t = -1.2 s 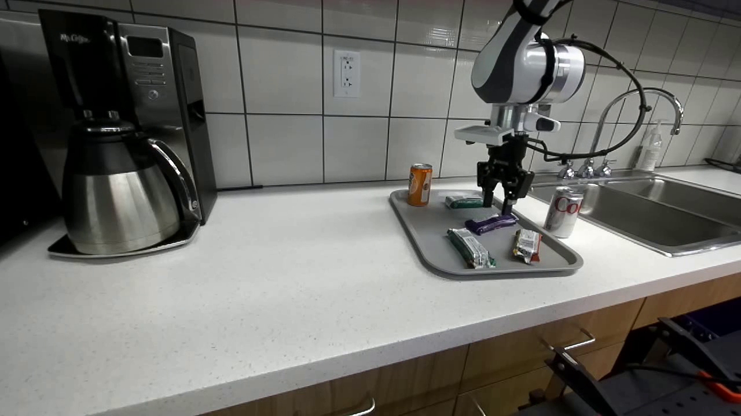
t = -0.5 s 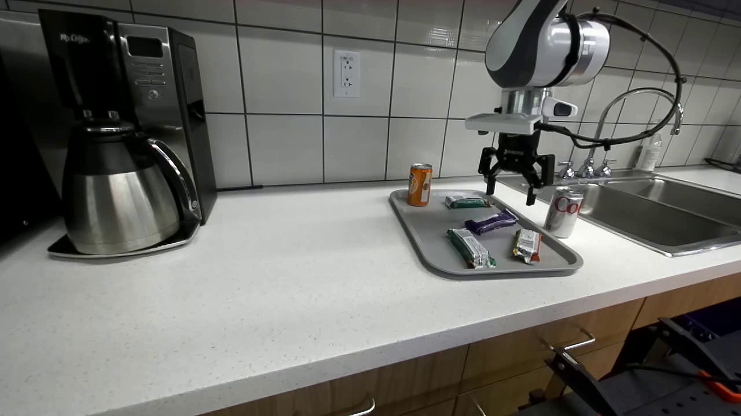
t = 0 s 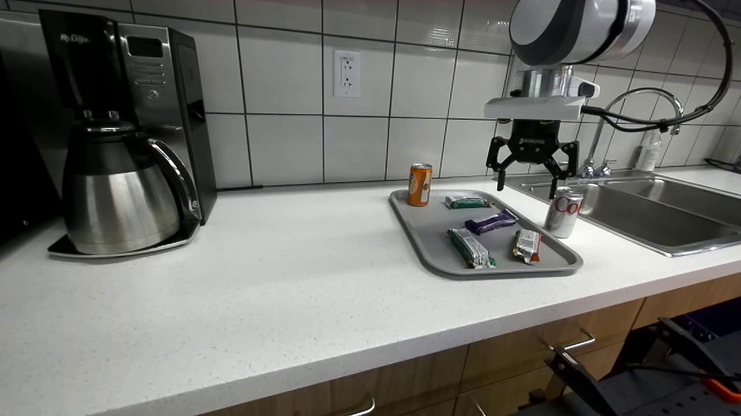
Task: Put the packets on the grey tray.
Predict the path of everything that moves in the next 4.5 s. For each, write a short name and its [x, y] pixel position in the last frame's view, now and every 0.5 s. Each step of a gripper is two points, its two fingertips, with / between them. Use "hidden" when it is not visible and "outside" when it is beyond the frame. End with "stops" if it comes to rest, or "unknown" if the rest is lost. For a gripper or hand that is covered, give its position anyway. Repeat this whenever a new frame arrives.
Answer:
gripper: [550, 197]/[502, 191] [560, 191]/[506, 186] [570, 185]/[514, 181] stops

